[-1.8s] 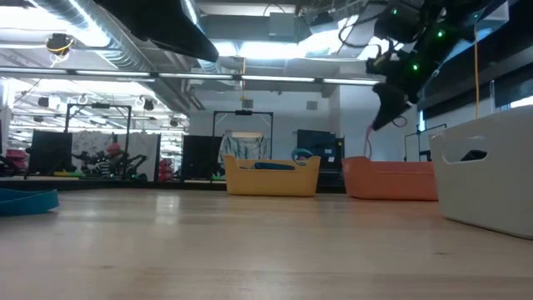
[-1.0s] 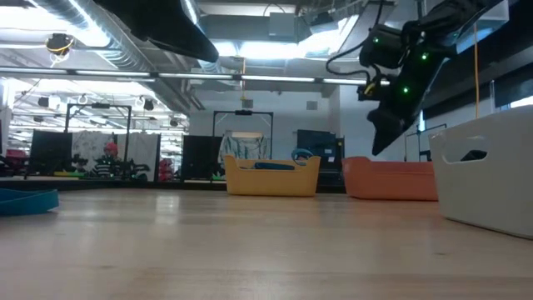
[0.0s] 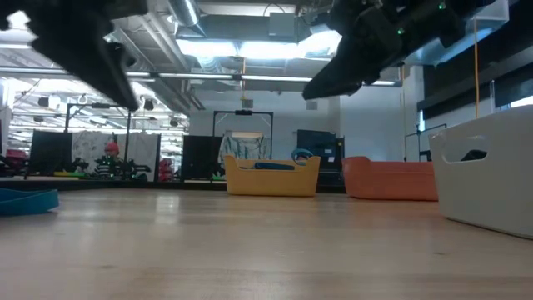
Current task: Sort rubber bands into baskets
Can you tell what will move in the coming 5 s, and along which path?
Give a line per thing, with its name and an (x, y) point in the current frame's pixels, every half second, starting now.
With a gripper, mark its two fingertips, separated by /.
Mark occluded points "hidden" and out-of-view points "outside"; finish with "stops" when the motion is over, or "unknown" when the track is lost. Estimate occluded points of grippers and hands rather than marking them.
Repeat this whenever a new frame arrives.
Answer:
wide teal rubber band: (25, 203) (25, 203) (25, 203) (25, 203) (37, 191) (53, 172) (126, 128) (196, 85) (229, 68) (239, 67) (241, 59)
wide teal rubber band: (13, 198) (13, 198) (13, 198) (13, 198) (19, 195) (30, 189) (68, 186) (126, 178) (176, 169) (187, 167) (189, 161)
robot's left gripper: (138, 107)/(128, 101) (85, 167)/(66, 172) (75, 176)/(52, 181) (62, 195)/(38, 202) (71, 197)/(62, 200) (96, 172)/(95, 172) (161, 89)/(161, 89) (224, 16)/(224, 16) (249, 12)/(249, 12) outside outside
robot's right gripper: (305, 90)/(304, 96) (303, 103)/(302, 108) (303, 103)/(302, 108) (303, 103)/(302, 108) (303, 103)/(302, 108) (303, 103)/(302, 108) (304, 96)/(301, 107) (299, 63)/(290, 86) (282, 41)/(268, 71) (270, 108)/(263, 124) (262, 140)/(259, 144)

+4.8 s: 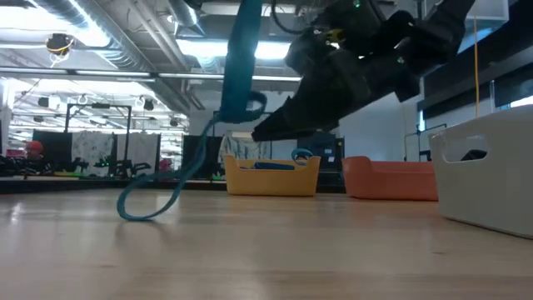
wide teal rubber band: (242, 58) (239, 61) (237, 64) (238, 65) (242, 65) (246, 65) (239, 69) (233, 72) (224, 75) (222, 79) (225, 73)
wide teal rubber band: (190, 160) (188, 163) (186, 167) (188, 167) (193, 165) (198, 163) (207, 178) (215, 192) (221, 203) stops
robot's left gripper: outside outside outside outside outside outside outside outside (248, 14)/(248, 13) (246, 18)/(246, 17) (248, 12)/(248, 12)
robot's right gripper: (258, 130)/(255, 137) (240, 111)/(240, 112) (252, 110)/(252, 110) (249, 133)/(249, 133) (236, 98)/(236, 98) (256, 143)/(256, 143) (246, 125)/(246, 125) (246, 104)/(246, 104) (280, 103)/(279, 104) (263, 73)/(252, 90) (251, 48)/(239, 73)

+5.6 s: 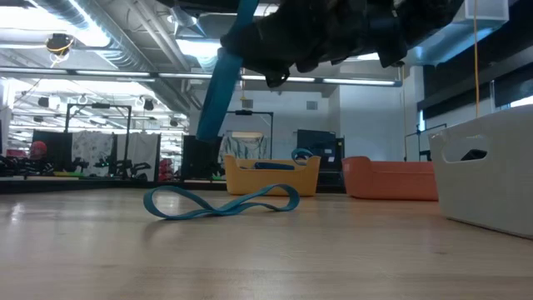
wide teal rubber band: (226, 70) (238, 64) (284, 49) (295, 60) (288, 100) (281, 140) (279, 140) (277, 140) (275, 151) (275, 159) (275, 162)
robot's left gripper: (251, 6)/(251, 6) (254, 4)/outside (205, 20)/(196, 8) (190, 77)/(184, 71) (196, 83)/(193, 78) stops
robot's right gripper: (225, 41)/(220, 54) (225, 49)/(225, 51) (283, 31)/(283, 32) (289, 58)/(289, 58) (280, 99)/(281, 99) (278, 129)/(279, 129) (277, 139)/(286, 140) (275, 129)/(284, 130) (283, 141)/(291, 140) (277, 134)/(285, 135) (258, 114)/(260, 119)

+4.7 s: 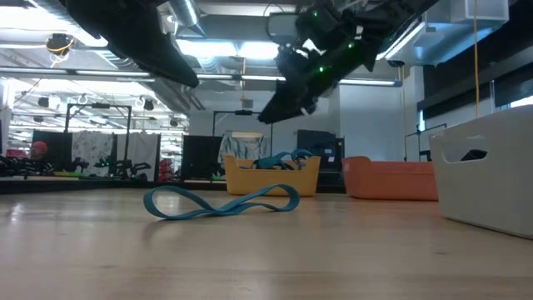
wide teal rubber band: (222, 203) (222, 203) (222, 203) (220, 203) (220, 203) (220, 203) (221, 201) (236, 198) (256, 170) (265, 121) (271, 129)
robot's right gripper: (262, 118)/(267, 121) (258, 112)/(258, 118) (267, 154)/(256, 156) (256, 205)/(243, 197) (251, 220)/(240, 209) (245, 218)/(238, 206) (247, 216)/(245, 213) (249, 208)/(249, 208) (259, 165)/(259, 165) (270, 108)/(270, 108) (275, 120)/(276, 120)

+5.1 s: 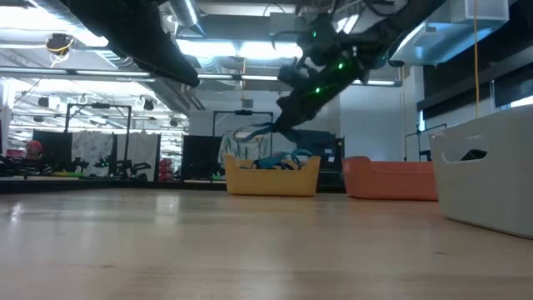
wide teal rubber band: (272, 133) (278, 159) stops
robot's left gripper: (197, 83)/(194, 77) (197, 83)/(195, 76) (190, 64)/(182, 56) (78, 59)/(29, 37) outside outside outside outside outside outside outside
robot's right gripper: (274, 126)/(275, 126) (274, 139)/(279, 137) (280, 112)/(284, 110) (294, 105)/(290, 106) (311, 111)/(304, 114) (307, 117)/(304, 121) (287, 97)/(286, 105) (300, 74)/(295, 87) (298, 24)/(281, 59) outside/(201, 28) outside

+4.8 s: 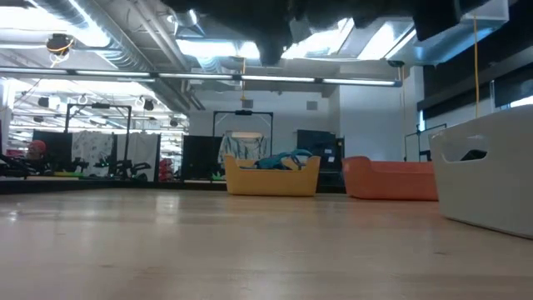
robot's left gripper: outside outside outside outside outside outside outside (203, 21)/(193, 6) (206, 15)/(200, 6) (163, 61)/(160, 53) (150, 69)/(150, 69)
robot's right gripper: outside/(186, 4) outside outside (238, 5)/(238, 6) (417, 17)/(415, 18) (503, 90)/(501, 91) outside/(520, 131) (460, 92)/(439, 104) (396, 102)/(385, 104) (371, 74)/(366, 79) (375, 76)/(374, 77)

